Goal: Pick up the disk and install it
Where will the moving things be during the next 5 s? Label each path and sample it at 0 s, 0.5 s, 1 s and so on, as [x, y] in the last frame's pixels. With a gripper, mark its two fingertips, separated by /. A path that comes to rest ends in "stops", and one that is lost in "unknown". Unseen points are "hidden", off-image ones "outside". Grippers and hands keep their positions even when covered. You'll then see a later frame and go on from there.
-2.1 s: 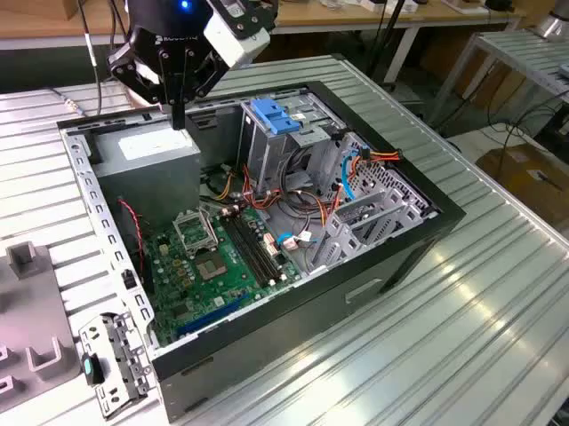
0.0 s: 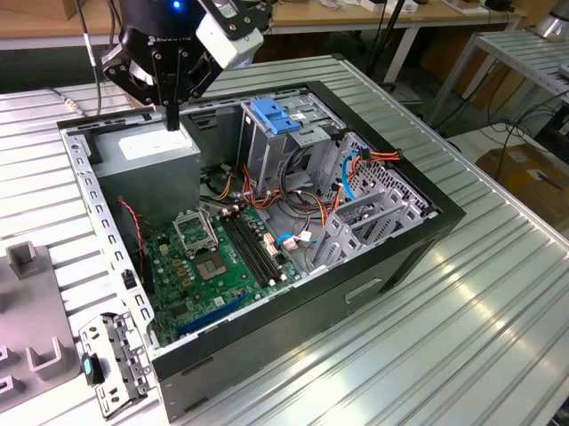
gripper: [175, 128]/[174, 128] [170, 129]/[170, 130] [167, 130]/[167, 130] [164, 131]/[163, 131] [161, 132]/[161, 132] [157, 133]/[157, 133] [154, 134]/[153, 134] [150, 135]/[150, 135] [147, 135]/[147, 136] [144, 136]/[144, 136] [141, 137]/[140, 137]

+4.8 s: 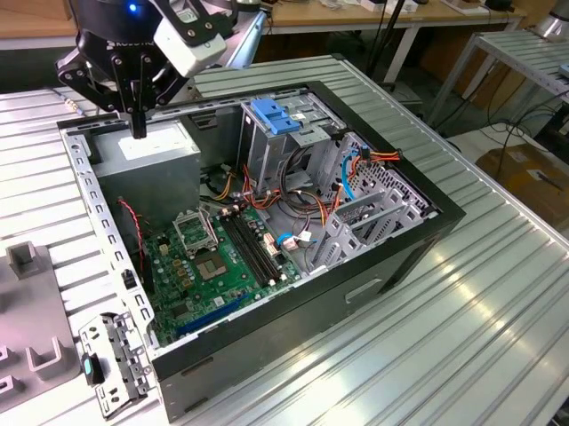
gripper: [142, 137]/[142, 137] [139, 138]/[138, 138] [135, 139]/[135, 139] [130, 140]/[130, 140] [126, 141]/[125, 141] [122, 142]/[121, 142] [121, 142]/[121, 142] [112, 144]/[112, 144] [101, 147]/[100, 147] [77, 152]/[77, 152] [47, 158]/[47, 158]

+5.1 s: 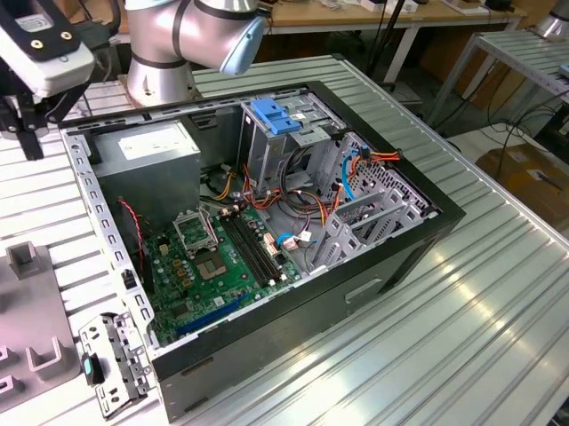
gripper: [42, 159]/[41, 159] [19, 164]/[18, 164] [17, 164]/[16, 164] [16, 165]/[15, 165] [14, 165]/[13, 165] [10, 166]/[9, 166] [5, 167]/[4, 167] outside outside outside outside

